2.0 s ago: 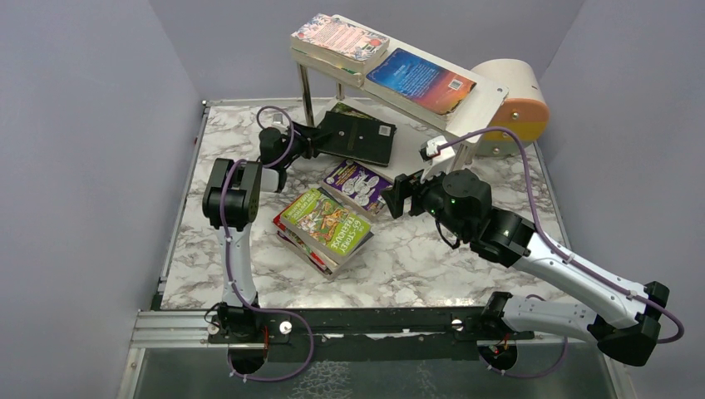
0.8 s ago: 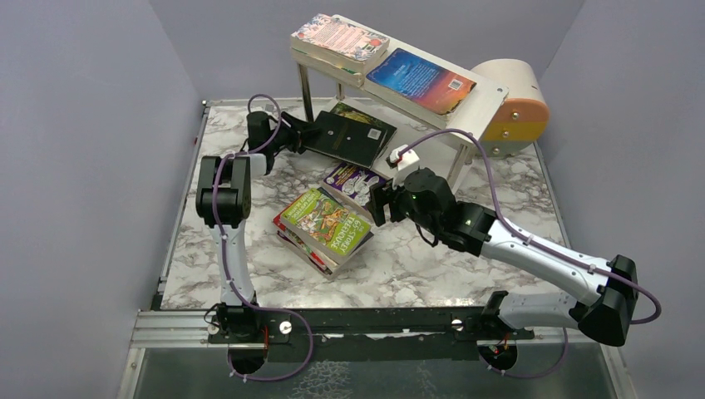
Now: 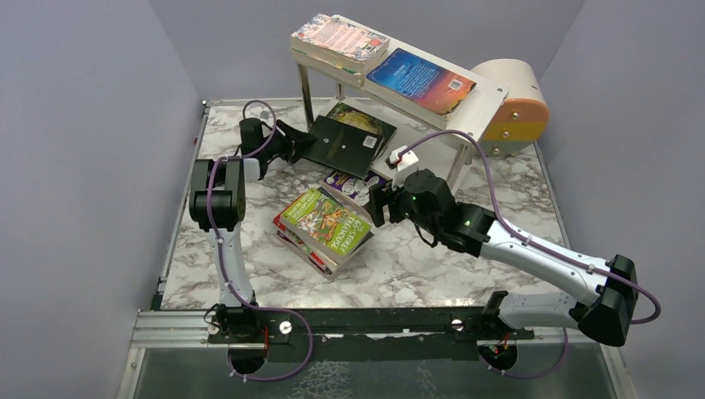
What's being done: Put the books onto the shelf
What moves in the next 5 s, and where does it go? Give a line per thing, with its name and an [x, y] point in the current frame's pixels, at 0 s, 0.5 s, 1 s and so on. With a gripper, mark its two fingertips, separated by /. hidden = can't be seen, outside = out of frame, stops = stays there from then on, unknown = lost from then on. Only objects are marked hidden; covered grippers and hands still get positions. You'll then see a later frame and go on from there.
robot's left gripper: [310, 146]/[313, 137] [304, 135]/[305, 133] [311, 139]/[311, 136] [309, 140]/[309, 137] [310, 134]/[310, 132] [311, 138]/[311, 126] [311, 141]/[312, 120] [296, 157]/[298, 135] [304, 164]/[309, 142] [306, 155]/[313, 135] [309, 149]/[317, 130]
robot's right gripper: [366, 205]/[390, 192] [365, 206]/[390, 192] [367, 208]/[391, 195] [369, 207]/[393, 194] [370, 207]/[395, 194] [371, 206]/[395, 194] stops

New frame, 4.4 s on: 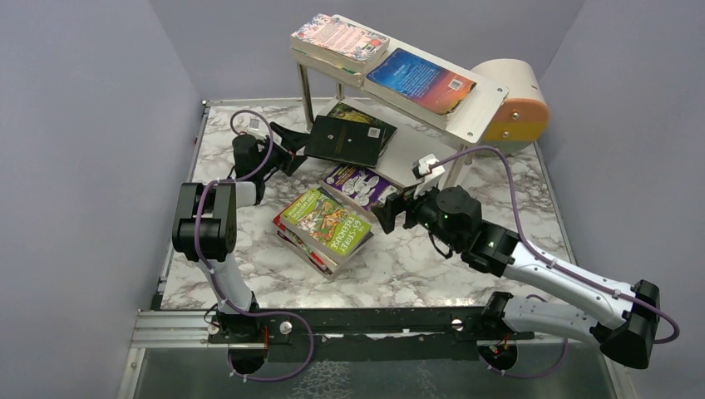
robot's left gripper: [306, 155]/[313, 136] [308, 151]/[316, 132] [314, 145]/[321, 126] [317, 140]/[325, 120] [313, 142]/[322, 123] [321, 139]/[335, 122] [328, 145]/[345, 129] [335, 151]/[354, 138] [337, 158]/[358, 147] [341, 161]/[362, 150] [349, 160]/[369, 148]

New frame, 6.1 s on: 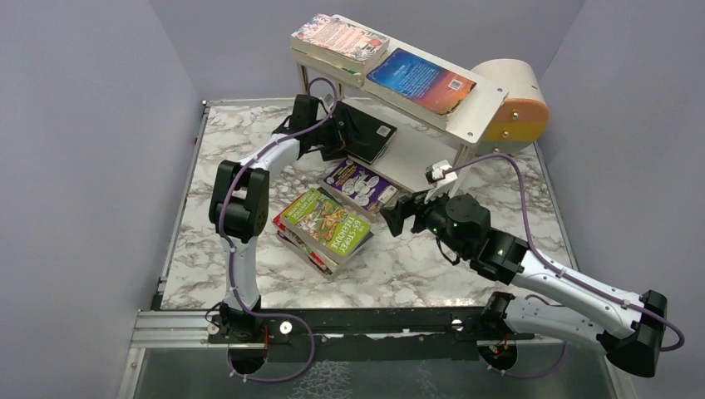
green Treehouse book: [325, 222] [325, 222] [325, 222] [325, 222] [325, 222] [323, 222] [321, 222] [318, 221] [313, 217] [309, 213] [307, 210]
robot's left gripper: [347, 154]/[367, 142] [345, 153]/[365, 141] [342, 156]/[362, 143] [310, 153]/[330, 138] [299, 156]/[315, 141] [294, 186]/[314, 172] [293, 192]/[313, 179] [293, 199]/[314, 187] [282, 205]/[303, 191] [275, 214]/[295, 198] [279, 207]/[296, 192]
robot's right gripper: [381, 208]/[412, 194] [382, 208]/[412, 194] [381, 208]/[412, 194] [377, 213]/[408, 199] [370, 221]/[399, 206] [365, 237]/[393, 222] [364, 243]/[391, 229] [353, 239]/[380, 223] [347, 236]/[374, 220] [343, 234]/[370, 218] [341, 234]/[367, 218]

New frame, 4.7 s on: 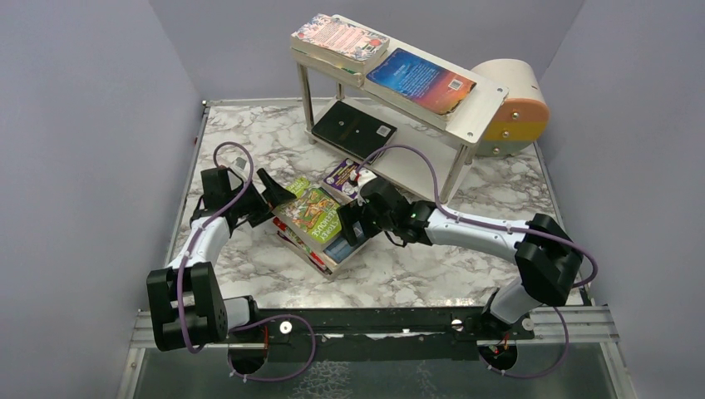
green Treehouse book: [308, 212] [306, 209] [300, 185] [294, 160] [303, 118] [332, 48] [407, 41] [437, 53] [434, 61] [423, 69] [417, 70]
robot's left gripper: [277, 211]/[295, 195] [281, 209]/[297, 193] [287, 198]/[290, 194] [274, 172]/[276, 169] [255, 104]/[256, 101] [283, 29]/[283, 25] [373, 35]/[376, 30] [406, 48]/[410, 43] [404, 53]/[407, 48] [387, 62]/[391, 57] [378, 61]/[385, 47]
robot's right gripper: [342, 234]/[368, 218] [339, 233]/[365, 217] [338, 232]/[364, 215] [348, 227]/[375, 211] [372, 235]/[400, 220] [378, 240]/[405, 224] [388, 244]/[416, 230] [394, 246]/[421, 233] stops

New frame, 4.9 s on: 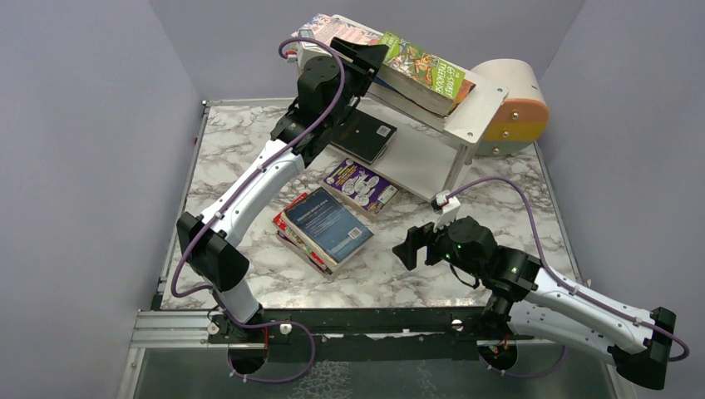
robot's left gripper: [377, 61]/[384, 47] [380, 59]/[383, 52] [382, 59]/[384, 55] [390, 67]/[394, 59] [386, 70]/[395, 51] [359, 62]/[368, 42] [352, 64]/[360, 45] [363, 10]/outside [364, 53]/[384, 41] [356, 31]/[378, 22] [360, 35]/[383, 27]
robot's right gripper: [394, 247]/[421, 234] [394, 248]/[422, 235] [394, 248]/[422, 235] [395, 248]/[422, 235] [394, 249]/[422, 236] [393, 249]/[421, 236] [392, 247]/[421, 234] [392, 242]/[421, 230] [396, 217]/[426, 203] [424, 106]/[467, 105] [455, 18]/[505, 32]

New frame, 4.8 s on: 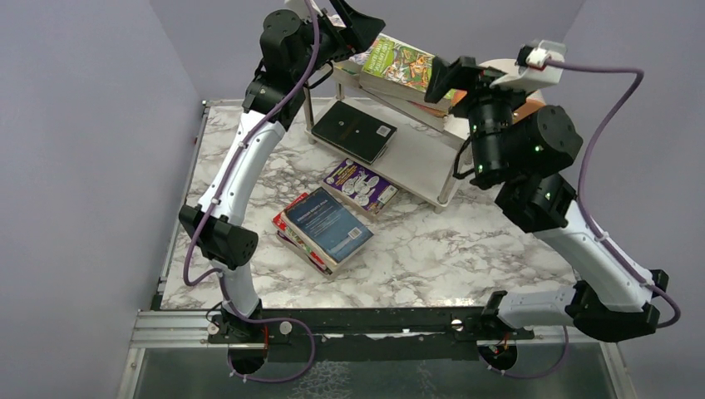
robot's left gripper: [358, 30]/[381, 22] [360, 35]/[381, 28] [366, 42]/[386, 36] [373, 45]/[392, 38] [376, 44]/[394, 37] [373, 43]/[391, 36] [372, 42]/[390, 35] [374, 40]/[392, 33] [383, 38]/[398, 32] [389, 37]/[402, 31] [401, 38]/[412, 33]
robot's right gripper: [438, 55]/[488, 64] [460, 27]/[502, 39] [433, 54]/[465, 63] [430, 60]/[461, 69] [437, 59]/[469, 69] [437, 64]/[469, 74] [438, 67]/[469, 77] [439, 66]/[470, 76] [439, 66]/[470, 76] [441, 70]/[472, 80] [450, 69]/[482, 80]

